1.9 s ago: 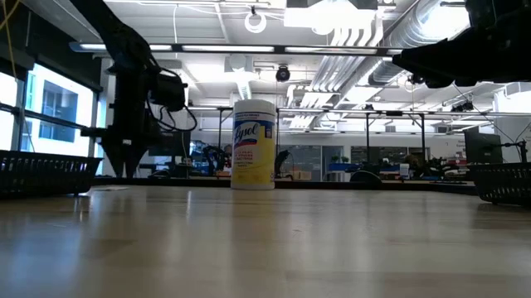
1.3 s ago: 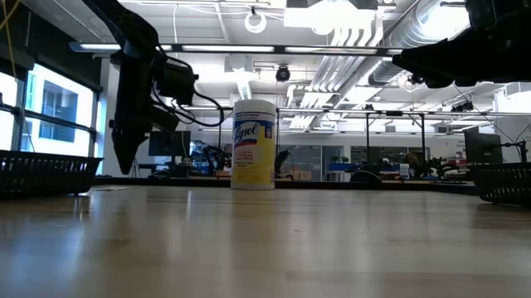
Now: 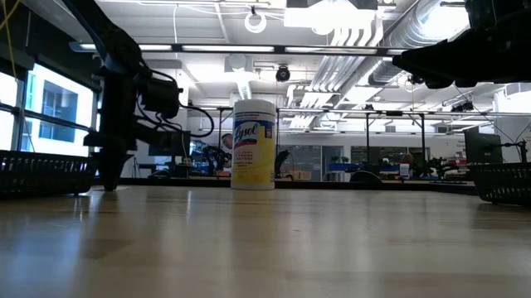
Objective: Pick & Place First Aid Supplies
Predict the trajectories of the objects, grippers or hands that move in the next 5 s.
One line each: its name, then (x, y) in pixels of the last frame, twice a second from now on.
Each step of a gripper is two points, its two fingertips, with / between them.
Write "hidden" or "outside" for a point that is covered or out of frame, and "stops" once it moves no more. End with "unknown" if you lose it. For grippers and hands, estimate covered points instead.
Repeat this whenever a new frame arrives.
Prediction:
flat wrapped bandage: (110, 189) (121, 183) (130, 151) (55, 112) hidden hidden hidden hidden hidden hidden hidden
robot's left gripper: (110, 179)/(107, 180) (108, 182)/(108, 182) (146, 133)/(146, 133) (43, 84)/(43, 84) (27, 133)/(26, 133) (83, 85)/(71, 84) (191, 62)/(188, 59) (200, 41)/(200, 41) (166, 45)/(166, 45) (139, 46)/(139, 46) (133, 60)/(133, 60)
robot's right gripper: (401, 54)/(393, 58) (401, 55)/(393, 58) (401, 55)/(393, 59) (401, 56)/(393, 60) (401, 61)/(393, 64) (401, 63)/(393, 66) (401, 66)/(393, 68) (402, 71)/(393, 73) (395, 72)/(390, 74) (395, 74)/(389, 77) (395, 75)/(390, 78)

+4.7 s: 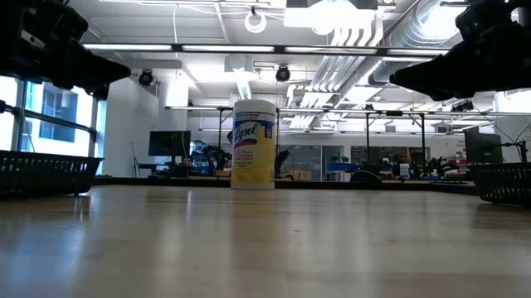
robot's right gripper: (394, 73)/(389, 77) (394, 74)/(389, 78) (397, 86)/(392, 92) (396, 86)/(392, 94) (428, 62)/(417, 72) (415, 74)/(407, 82) stops

